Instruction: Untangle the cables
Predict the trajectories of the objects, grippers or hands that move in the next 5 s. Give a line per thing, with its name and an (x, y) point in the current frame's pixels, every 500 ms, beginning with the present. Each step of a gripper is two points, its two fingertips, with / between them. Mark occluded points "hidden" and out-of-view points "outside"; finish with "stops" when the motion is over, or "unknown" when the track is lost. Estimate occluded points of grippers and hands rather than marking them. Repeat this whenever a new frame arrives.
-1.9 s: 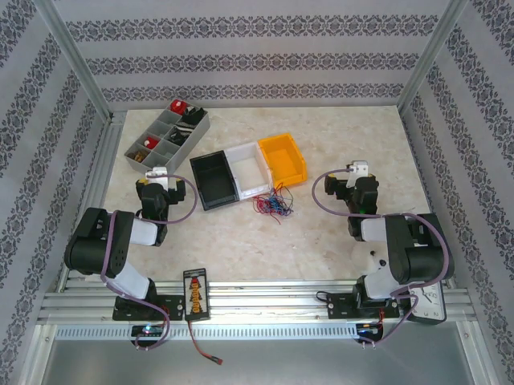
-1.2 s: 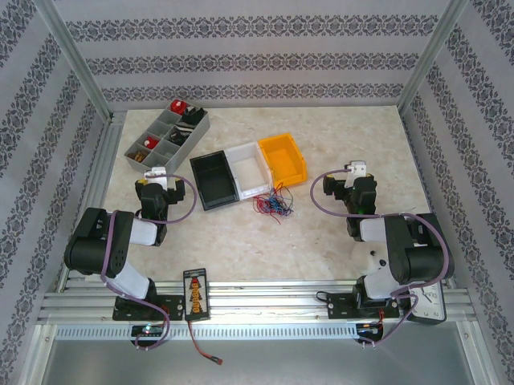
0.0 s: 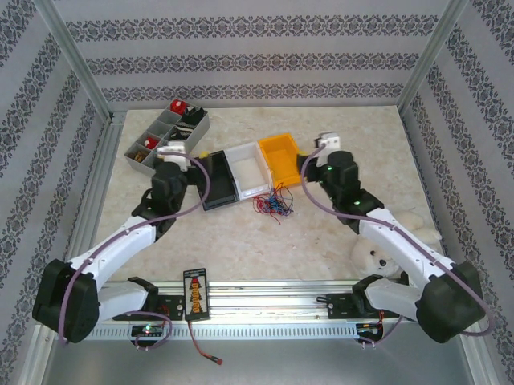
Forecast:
blue cable: (277, 204) (277, 204) (277, 204) (281, 205) (286, 203) (291, 199) (295, 198) (298, 202) (300, 205) (300, 205) (309, 202)
blue cable: (275, 205) (275, 205) (275, 205) (278, 206) (280, 205) (281, 204) (279, 204) (274, 207) (268, 209) stops
red cable: (269, 205) (269, 205) (269, 205) (270, 205) (271, 206) (271, 207) (268, 209) (259, 213) (251, 217) (251, 217) (248, 220)
red cable: (270, 201) (270, 201) (270, 201) (271, 202) (272, 202) (273, 203) (270, 205) (261, 209) (253, 213) stops
black cable: (279, 203) (279, 203) (279, 203) (281, 203) (283, 203) (285, 203) (284, 203) (277, 205) (271, 207) (271, 207) (268, 205)
robot's left gripper: (171, 154)/(202, 154) (233, 192)/(258, 199) (244, 201)/(267, 206) (250, 204)/(273, 209) (263, 204)/(278, 208) (270, 205)/(270, 205) (250, 206)/(250, 206) (223, 209)/(223, 209) (225, 204)/(245, 208) (252, 204)/(272, 212) (255, 221)/(255, 221)
robot's right gripper: (303, 153)/(321, 150) (287, 193)/(293, 192) (290, 199)/(296, 200) (291, 202)/(291, 202) (293, 204)/(294, 204) (304, 193)/(305, 194) (322, 186)/(323, 186) (350, 194)/(350, 195) (334, 196)/(335, 196) (329, 198)/(329, 198) (338, 193)/(338, 193)

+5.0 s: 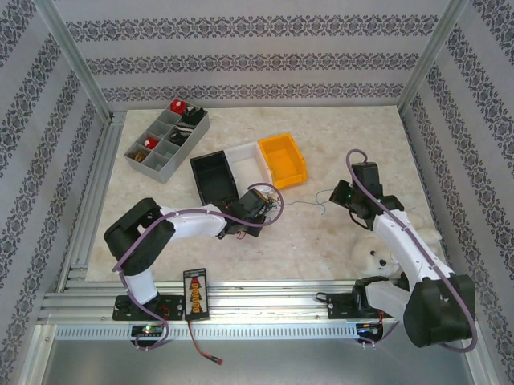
blue cable: (310, 202) (360, 200) (363, 191) (328, 149) (294, 142) (283, 159) stops
blue cable: (264, 208) (241, 215) (232, 217) (248, 212) (251, 209) (251, 209) (251, 209) (254, 211) (262, 226) stops
red cable: (247, 221) (222, 227) (215, 231) (227, 227) (230, 221) (230, 221) (230, 221) (233, 223) (243, 234) stops
red cable: (251, 215) (226, 220) (220, 223) (231, 218) (234, 214) (234, 214) (234, 214) (238, 216) (245, 225) stops
black cable: (267, 205) (246, 213) (237, 214) (250, 211) (252, 208) (252, 208) (252, 208) (255, 210) (261, 219) stops
robot's left gripper: (254, 221)/(255, 221) (230, 227)/(231, 228) (211, 228)/(212, 228) (242, 221)/(243, 221) (240, 213)/(240, 213) (239, 214)/(239, 214) (239, 214)/(240, 214) (245, 215)/(245, 215) (244, 218)/(256, 222) (227, 212)/(241, 214) (221, 212)/(236, 214)
robot's right gripper: (339, 192)/(339, 192) (388, 187)/(389, 187) (405, 183)/(405, 183) (356, 126)/(356, 126) (313, 114)/(314, 114) (297, 138)/(297, 138) (285, 146)/(296, 148) (293, 148)/(307, 150) (269, 203)/(282, 202) (266, 206)/(277, 205) (303, 203)/(313, 207)

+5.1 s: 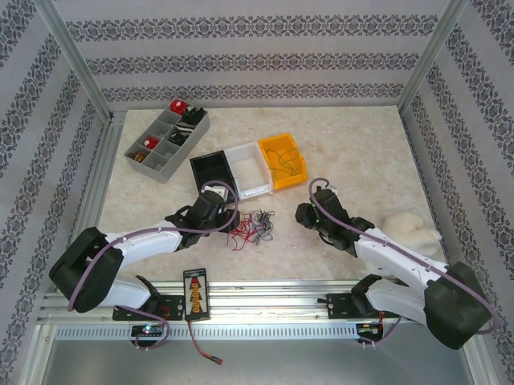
blue cable: (263, 229) (263, 229) (262, 229) (262, 226) (266, 220) (269, 217) (271, 218) (273, 218) (273, 220) (262, 223) (260, 223)
red cable: (245, 225) (245, 225) (246, 225) (246, 223) (244, 219) (243, 216) (244, 216) (244, 216) (243, 216) (236, 218) (236, 219)
black cable: (263, 221) (263, 220) (262, 220) (263, 218) (266, 213) (268, 210) (270, 210) (271, 210) (270, 211) (262, 213) (261, 213)
robot's left gripper: (221, 213)/(236, 215) (223, 217)/(237, 218) (223, 218)/(237, 220) (229, 220)/(233, 221) (228, 216)/(228, 216) (228, 215)/(228, 215) (228, 216)/(229, 216) (228, 216)/(229, 216) (226, 215)/(226, 215) (215, 215)/(215, 215) (216, 217)/(217, 217)
robot's right gripper: (300, 210)/(311, 213) (268, 238)/(279, 236) (267, 239)/(277, 237) (277, 236)/(277, 236) (317, 223)/(318, 223) (288, 217)/(295, 218) (266, 213)/(276, 212) (268, 214)/(268, 214) (302, 216)/(303, 216) (331, 215)/(331, 216) (293, 208)/(301, 210)

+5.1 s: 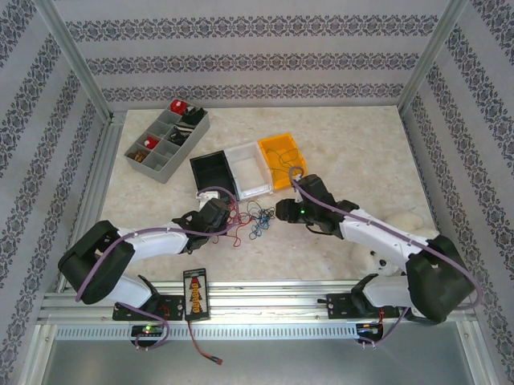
blue cable: (260, 223) (259, 224) (259, 223) (263, 218) (265, 214) (266, 212) (267, 215) (267, 220) (267, 219) (267, 219) (262, 214)
red cable: (234, 229) (234, 229) (234, 230) (238, 231) (244, 235) (248, 237) (246, 235) (239, 232) stops
red cable: (236, 219) (236, 219) (237, 219) (239, 220) (244, 223) (247, 224) (244, 222) (239, 218) stops
robot's left gripper: (217, 218)/(217, 218) (217, 218)/(218, 218) (217, 217)/(218, 217) (213, 214)/(232, 216) (223, 209)/(241, 215) (228, 216)/(242, 220) (236, 223)/(236, 223) (223, 222)/(224, 222) stops
robot's right gripper: (279, 209)/(288, 210) (265, 223)/(275, 222) (265, 225)/(267, 225) (274, 211)/(274, 211) (273, 204)/(273, 204) (275, 199)/(276, 199) (278, 195)/(279, 195) (318, 179)/(319, 180) (277, 213)/(287, 213) (271, 219)/(281, 218) (269, 216)/(271, 216)

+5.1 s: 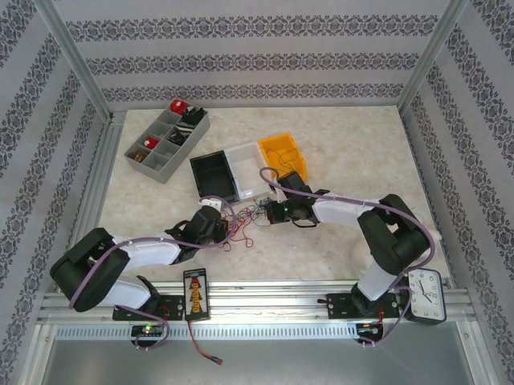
blue cable: (261, 213) (266, 206) (272, 204) (278, 202) (287, 196) (301, 186) (303, 193) (293, 199) (293, 199) (294, 199) (301, 199)
red cable: (239, 233) (244, 231) (249, 226) (255, 221) (260, 214) (262, 207) (259, 211) (259, 215) (255, 218) (256, 225) (253, 235)
red cable: (239, 219) (247, 220) (253, 217) (258, 214) (263, 209) (266, 204) (265, 209) (266, 212) (266, 212) (267, 211) (259, 206)
black cable: (263, 209) (269, 208) (275, 208) (280, 208) (287, 208) (295, 209) (297, 214) (296, 219) (296, 219) (297, 219) (288, 218)
robot's left gripper: (224, 223)/(225, 223) (218, 213)/(233, 215) (243, 209)/(254, 214) (263, 227)/(271, 233) (259, 225)/(259, 225) (245, 225)/(245, 225) (230, 223)/(231, 223) (250, 208)/(262, 218) (274, 211)/(281, 218) (278, 215)/(280, 216) (261, 213)/(261, 213)
robot's right gripper: (269, 215)/(269, 215) (276, 199)/(276, 199) (282, 193)/(282, 193) (283, 193)/(283, 193) (289, 187)/(290, 187) (325, 177)/(325, 178) (326, 184)/(326, 185) (309, 194)/(309, 194) (308, 194)/(308, 195) (308, 194)/(308, 194) (322, 192)/(322, 192)

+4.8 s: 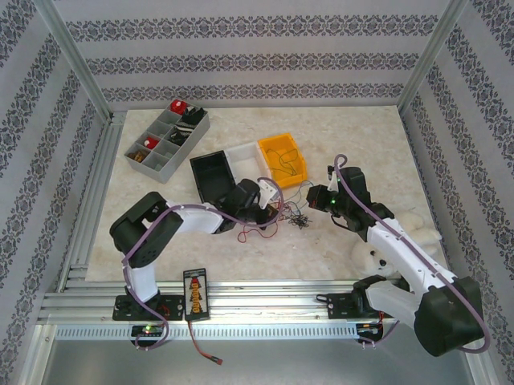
blue cable: (295, 198) (308, 201) (322, 206) (328, 207) (327, 206) (328, 205) (336, 208) (351, 210) (363, 210) (376, 195) (312, 156)
red cable: (258, 231) (247, 238) stops
red cable: (268, 211) (249, 202) (239, 207) (236, 222) (237, 226) (237, 225) (235, 223) (230, 220) (217, 221) (212, 223) (210, 224)
black cable: (297, 218) (280, 218) (295, 221) (302, 223) (302, 224) (297, 226) (271, 224) (259, 215) (240, 208) (233, 196) (256, 194)
robot's left gripper: (278, 213)/(278, 213) (246, 207)/(246, 207) (208, 195)/(209, 195) (248, 209)/(260, 216) (293, 213)/(307, 226) (298, 227)/(298, 227) (262, 218)/(262, 218) (248, 209)/(248, 209) (214, 202)/(215, 202) (217, 196)/(217, 196) (247, 186)/(247, 186)
robot's right gripper: (308, 194)/(309, 194) (332, 195)/(333, 196) (348, 204)/(349, 204) (344, 201)/(344, 201) (339, 202)/(340, 202) (341, 201)/(341, 201) (362, 206)/(362, 206) (381, 211)/(381, 212) (395, 209)/(395, 210) (391, 194)/(392, 195) (335, 154)/(336, 154)

